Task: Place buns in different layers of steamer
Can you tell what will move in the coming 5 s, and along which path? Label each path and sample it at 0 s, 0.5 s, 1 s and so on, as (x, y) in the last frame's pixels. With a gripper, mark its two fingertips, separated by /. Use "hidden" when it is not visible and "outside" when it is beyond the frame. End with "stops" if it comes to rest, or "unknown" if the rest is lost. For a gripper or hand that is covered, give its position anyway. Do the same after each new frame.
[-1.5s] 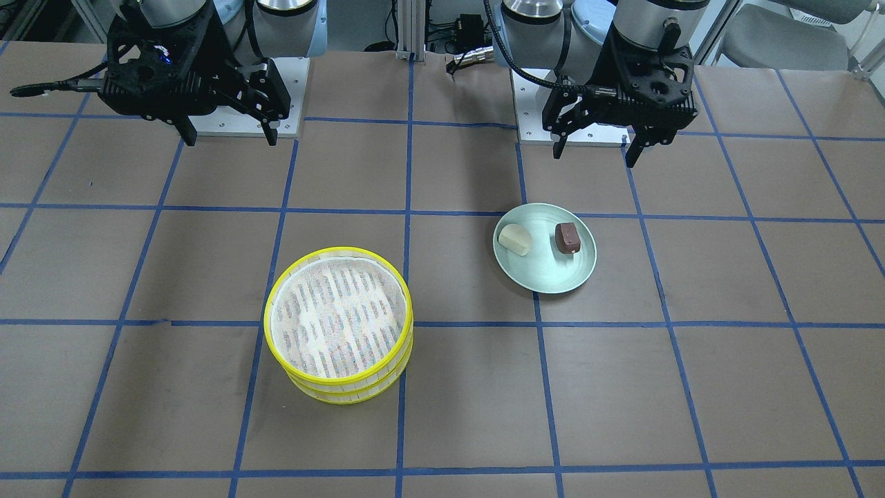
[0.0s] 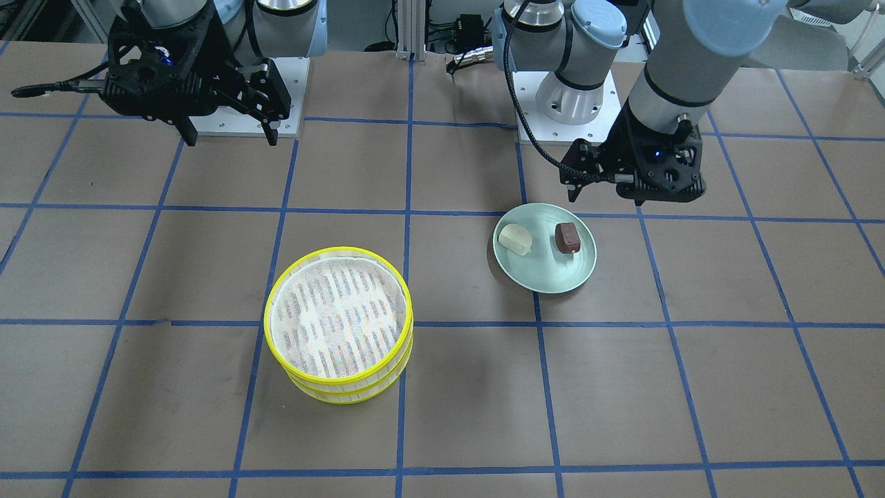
white bun: (514, 239) (514, 239) (514, 239) (514, 239) (514, 239) (518, 243) (531, 254) (552, 264) (575, 273) (603, 281) (571, 287)
yellow-rimmed steamer layer: (339, 321) (339, 321) (339, 321) (339, 321) (339, 321) (339, 321) (339, 321) (339, 321) (336, 318) (327, 307) (287, 278)
robot's left gripper: (633, 200)/(573, 197) (593, 235)/(542, 230) (561, 248)/(516, 243) (545, 243)/(505, 241) (535, 241)/(507, 240) (525, 244)/(518, 244) (537, 259)/(531, 259) (562, 266)/(558, 267) (578, 269)/(574, 269) (610, 279)/(606, 279) (619, 281)/(614, 281)
robot's right gripper: (272, 142)/(199, 143) (272, 143)/(198, 143) (272, 142)/(199, 143) (272, 142)/(199, 143) (272, 143)/(199, 143) (279, 154)/(209, 155) (289, 195)/(223, 194) (303, 266)/(246, 266) (299, 303)/(269, 303) (269, 308)/(264, 308) (218, 257)/(212, 257)

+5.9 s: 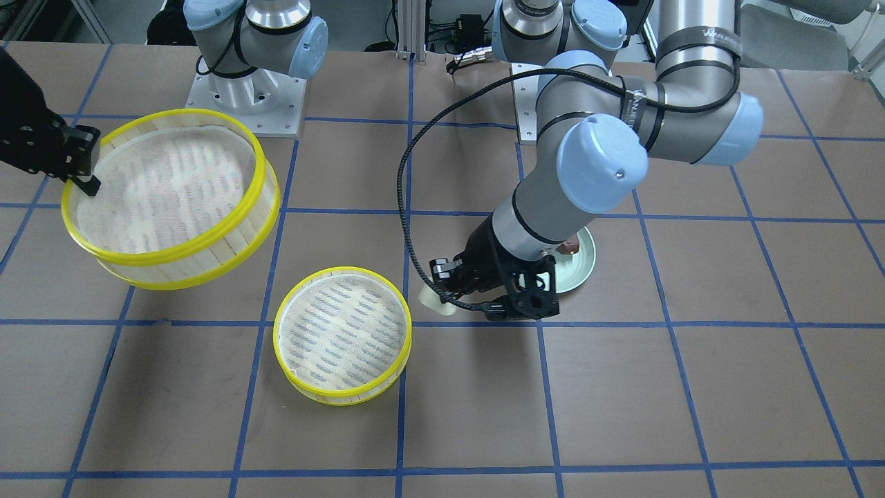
white bun: (437, 299) (367, 314) (367, 325) (374, 336) (379, 336) (380, 336) hidden hidden hidden hidden hidden
yellow-rimmed steamer layer: (172, 199) (161, 192) (163, 188) (166, 184) (170, 201) (201, 237) (250, 267) (299, 297) (335, 320) stops
robot's left gripper: (450, 297)/(446, 297) (376, 313)/(372, 312) (368, 323)/(351, 323) (400, 319)/(347, 321) (483, 327)/(428, 332) (612, 304)/(557, 309) (646, 290)/(596, 292) (622, 263)/(576, 267) (596, 236)/(555, 244) (590, 230)/(549, 238) (583, 231)/(546, 239)
robot's right gripper: (99, 191)/(93, 190) (86, 186)/(80, 186) (91, 180)/(85, 180) (93, 179)/(87, 179) (94, 184)/(89, 184) (147, 238)/(142, 237) (243, 293)/(237, 293) (264, 306)/(258, 305) (272, 311)/(267, 311) stops

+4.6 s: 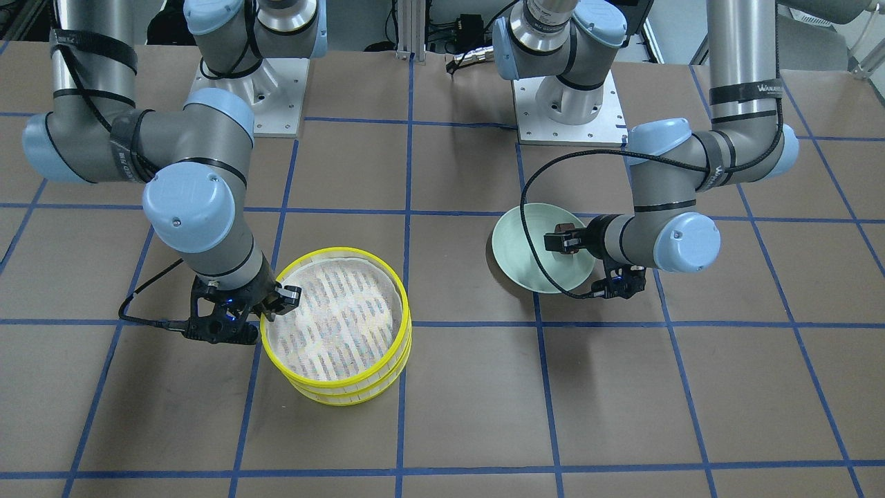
brown bun: (567, 238) (564, 238) (562, 245) (561, 267) (513, 281) (400, 286) (368, 309) (357, 321) (348, 333) (343, 339) (343, 339)
robot's left gripper: (589, 230)/(549, 238) (582, 231)/(546, 240) (567, 238)/(561, 240) (590, 264)/(584, 266) (511, 276)/(507, 279) (403, 285)/(398, 286) (365, 302)/(349, 308) (388, 307)/(343, 323) (429, 318)/(376, 328) (526, 290)/(467, 297) (628, 211)/(560, 217)
robot's right gripper: (273, 314)/(268, 314) (277, 312)/(270, 312) (279, 297)/(239, 294) (251, 180)/(174, 174) (247, 137)/(169, 130) stops

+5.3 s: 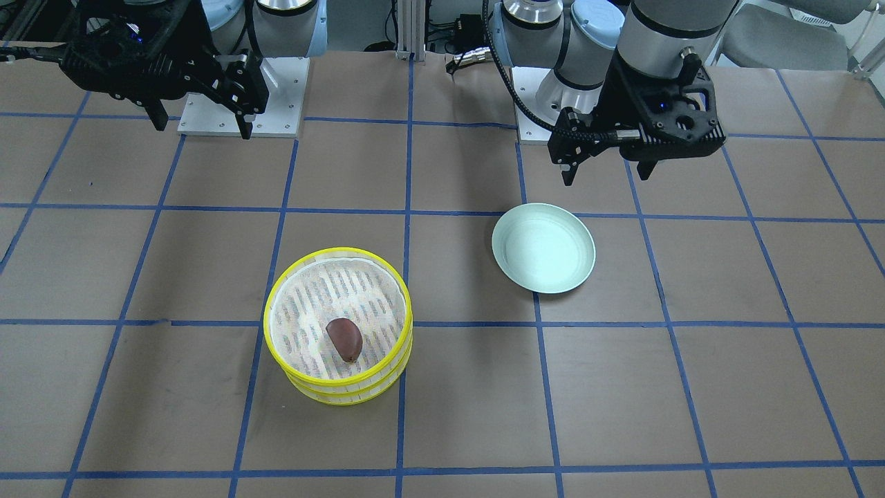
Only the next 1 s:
robot's left gripper: (637, 178)/(569, 184) (625, 153)/(557, 155) (616, 144)/(550, 144)

